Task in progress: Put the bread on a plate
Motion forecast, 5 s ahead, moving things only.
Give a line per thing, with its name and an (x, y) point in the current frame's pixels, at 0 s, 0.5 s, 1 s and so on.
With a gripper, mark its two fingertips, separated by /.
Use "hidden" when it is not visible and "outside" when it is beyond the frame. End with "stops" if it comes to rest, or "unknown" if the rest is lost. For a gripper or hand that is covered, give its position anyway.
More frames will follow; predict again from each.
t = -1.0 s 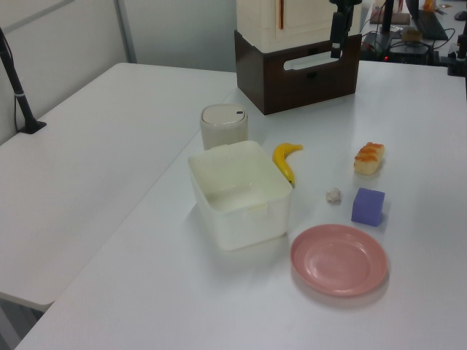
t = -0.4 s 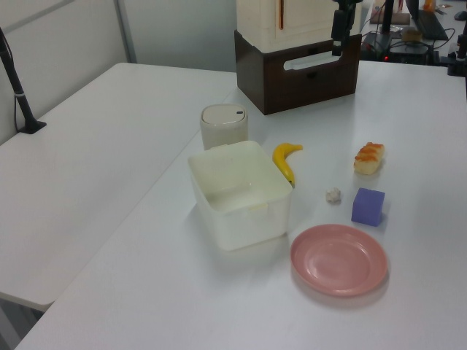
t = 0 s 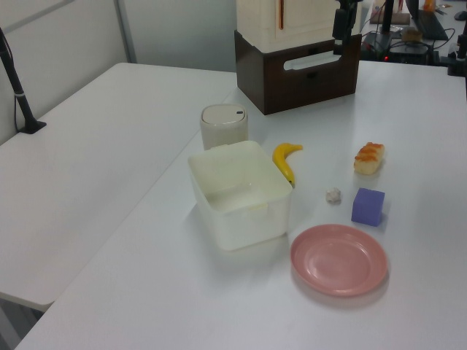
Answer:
toasted bread roll: (369, 158) (369, 158) (369, 158) (369, 158) (369, 158) (369, 158) (369, 158) (369, 158) (369, 158) (364, 158) (353, 171)
gripper: (345, 45)/(338, 55) (346, 45)/(339, 55) (351, 50)/(346, 60) (356, 66)/(355, 76) (334, 86)/(353, 95) (333, 99)/(359, 106) (345, 123)/(374, 132) (346, 141)/(375, 149) (355, 150)/(384, 157) (360, 156)/(375, 160) (348, 158)/(363, 164)

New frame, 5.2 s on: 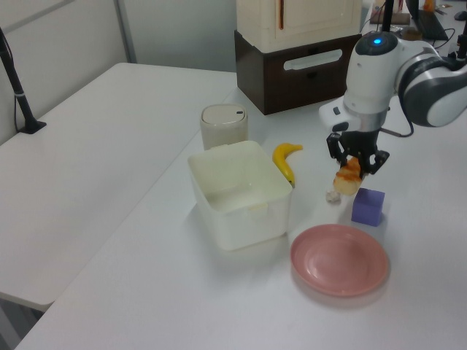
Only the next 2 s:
toasted bread roll: (350, 176) (340, 216) (336, 246) stops
gripper: (344, 170)/(360, 177) (332, 181)/(356, 190) (318, 215)/(356, 232) (324, 168)/(357, 188) (344, 103)/(352, 123)

